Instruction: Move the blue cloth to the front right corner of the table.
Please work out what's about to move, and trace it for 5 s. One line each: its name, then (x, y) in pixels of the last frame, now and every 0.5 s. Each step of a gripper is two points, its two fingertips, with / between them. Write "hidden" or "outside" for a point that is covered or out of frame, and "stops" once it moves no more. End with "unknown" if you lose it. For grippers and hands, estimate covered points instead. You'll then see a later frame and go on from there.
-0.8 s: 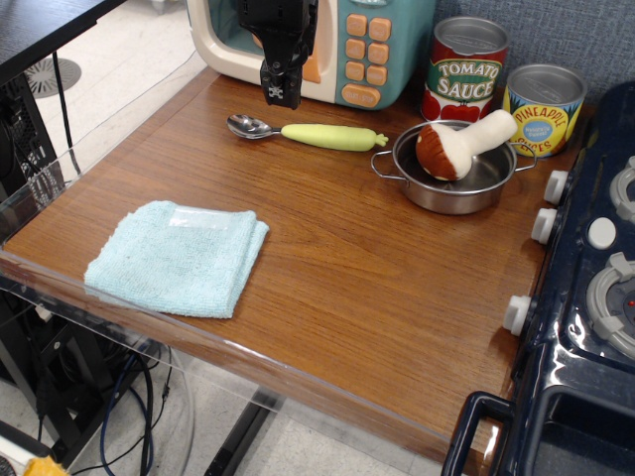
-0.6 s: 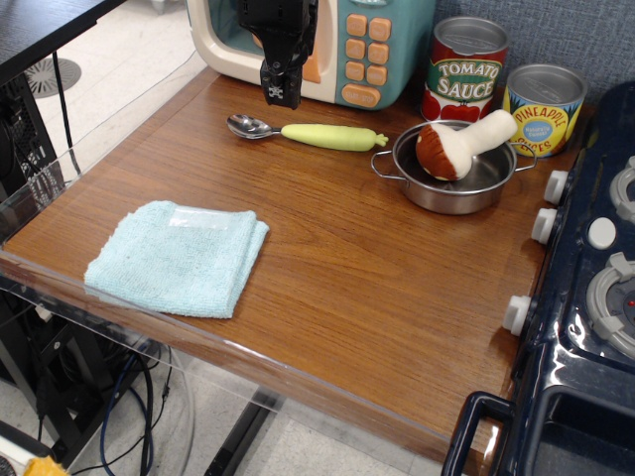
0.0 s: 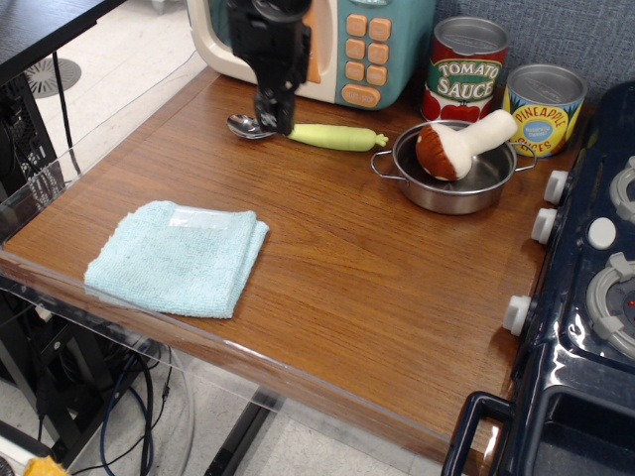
light blue cloth: (179, 259) (179, 259) (179, 259) (178, 259) (205, 264) (274, 277) (343, 290) (392, 322) (405, 334) stops
black robot gripper: (277, 133)/(296, 85) (233, 175)/(257, 122) (181, 247)/(213, 194) (155, 262)/(187, 213) (168, 277)/(198, 228) (237, 289)/(266, 239) (306, 301)/(334, 250) (350, 328)/(383, 275) (372, 329)/(409, 272) (377, 294)/(413, 232) (371, 274)/(407, 210)

